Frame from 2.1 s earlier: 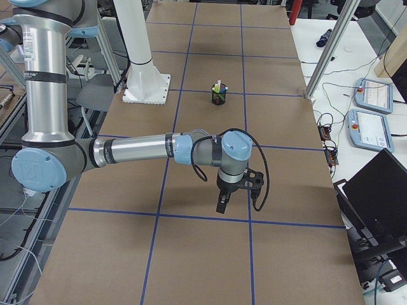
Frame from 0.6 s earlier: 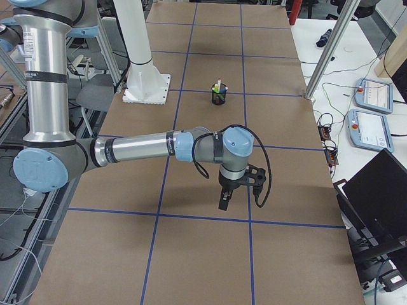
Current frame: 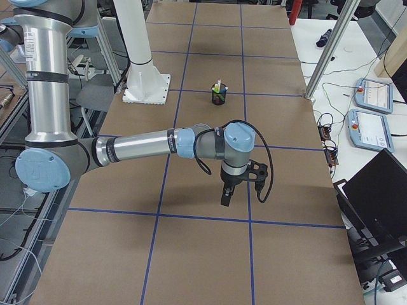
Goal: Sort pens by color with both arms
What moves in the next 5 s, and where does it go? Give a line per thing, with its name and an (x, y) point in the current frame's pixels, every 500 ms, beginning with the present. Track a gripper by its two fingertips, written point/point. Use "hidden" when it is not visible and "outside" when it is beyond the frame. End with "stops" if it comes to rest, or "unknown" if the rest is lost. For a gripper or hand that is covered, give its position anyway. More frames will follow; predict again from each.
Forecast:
robot's left gripper: outside outside outside outside outside/(243, 0) (249, 7)/(247, 12) (249, 17)/(246, 22) (248, 21)/(246, 27) (249, 23)/(247, 29) stops
robot's right gripper: (231, 182)/(226, 203) (233, 180)/(228, 201) (234, 177)/(229, 198) (244, 155)/(239, 175) (256, 122)/(252, 140) (253, 96)/(249, 111) (252, 77)/(247, 92) (251, 70)/(246, 83) (244, 77)/(241, 88) (240, 79)/(237, 90) (236, 79)/(233, 90)

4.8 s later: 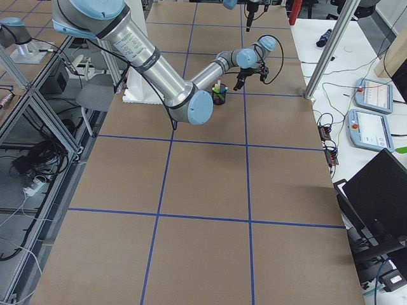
blue marker pen: (221, 93) (221, 93) (221, 93) (221, 93) (221, 93) (221, 93) (220, 94) (220, 94) (220, 94) (228, 88) (240, 80)
robot's right gripper: (237, 79)/(234, 90) (233, 82)/(230, 93) (227, 83)/(224, 92) (224, 84)/(222, 92) (224, 86)/(223, 92) (225, 86)/(223, 92) (225, 86)/(224, 92) (226, 87)/(225, 92) (226, 88)/(225, 91) (228, 85)/(227, 88) (233, 72)/(233, 75)

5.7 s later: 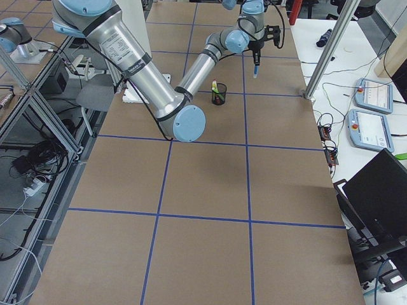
blue marker pen: (256, 70) (266, 80) (276, 90) (286, 99) (283, 98) (279, 96) (273, 100) (267, 105) stops
robot's left gripper: (248, 26)/(246, 32) (248, 27)/(246, 32) (249, 27)/(246, 33) (248, 27)/(246, 33) (249, 29)/(247, 35) (249, 29)/(247, 35) (248, 31)/(246, 37) (248, 31)/(246, 37) (250, 31)/(247, 37) (254, 35)/(252, 41) (251, 46)/(246, 50)
robot's right gripper: (257, 62)/(257, 65) (277, 71)/(278, 73) (282, 81)/(283, 83) (282, 93)/(282, 95) (276, 92)/(276, 94) (274, 92)/(275, 94) (273, 89)/(273, 91) (271, 86)/(272, 93) (270, 78)/(272, 88) (278, 72)/(281, 84) (287, 74)/(288, 88)

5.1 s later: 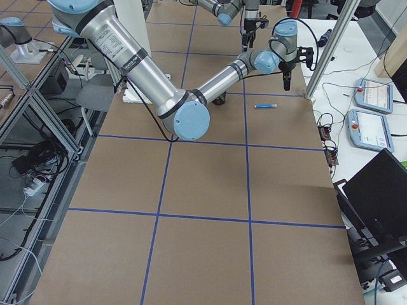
robot's left gripper: (250, 48)/(245, 52) (243, 57)/(235, 59) (239, 63)/(231, 64) (232, 68)/(223, 69) (224, 74)/(215, 75) (223, 77)/(215, 78) (223, 78)/(217, 80) (221, 79)/(216, 81) (219, 80)/(213, 82) stops
robot's right gripper: (287, 75)/(287, 90) (284, 85)/(282, 100) (281, 91)/(279, 106) (275, 99)/(271, 114) (272, 101)/(267, 116) stops

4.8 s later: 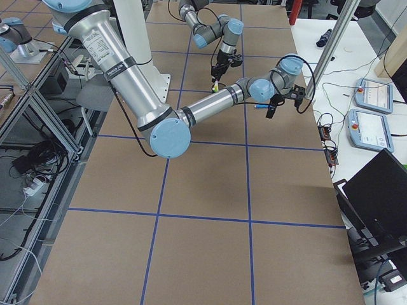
white marker with red cap: (218, 91) (218, 91) (217, 88) (217, 84) (217, 81) (221, 74) (225, 68) (240, 66) (253, 70) (257, 78) (259, 83)
robot's left gripper: (217, 81)/(213, 82) (216, 81)/(213, 82) (215, 81)/(213, 82) (213, 76)/(211, 76) (215, 71)/(213, 72) (216, 64)/(215, 65) (221, 57)/(219, 57) (235, 56)/(233, 57) (249, 62)/(248, 64) (252, 71)/(251, 73) (255, 78)/(254, 80)

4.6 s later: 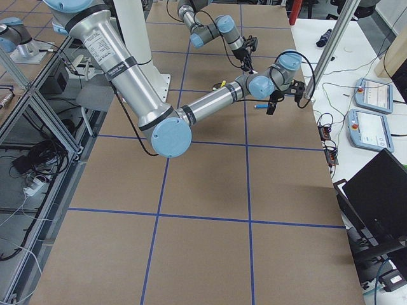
white marker with red cap: (258, 79) (260, 84) (262, 88) (264, 92) (265, 94) (265, 96) stops
robot's left gripper: (252, 72)/(252, 74) (255, 79)/(255, 81) (257, 84)/(257, 86) (258, 87)/(258, 89) (259, 88)/(259, 90) (260, 89)/(260, 91) (259, 87)/(260, 92) (264, 79)/(265, 87) (269, 65)/(271, 71) (275, 51)/(275, 57) (281, 38)/(281, 43)
robot's right gripper: (272, 98)/(268, 113) (272, 97)/(269, 112) (272, 96)/(269, 112) (272, 96)/(269, 112) (272, 96)/(269, 112) (272, 96)/(269, 112) (272, 96)/(269, 112) (272, 95)/(270, 111) (268, 92)/(266, 108) (261, 89)/(259, 104) (244, 81)/(243, 95)

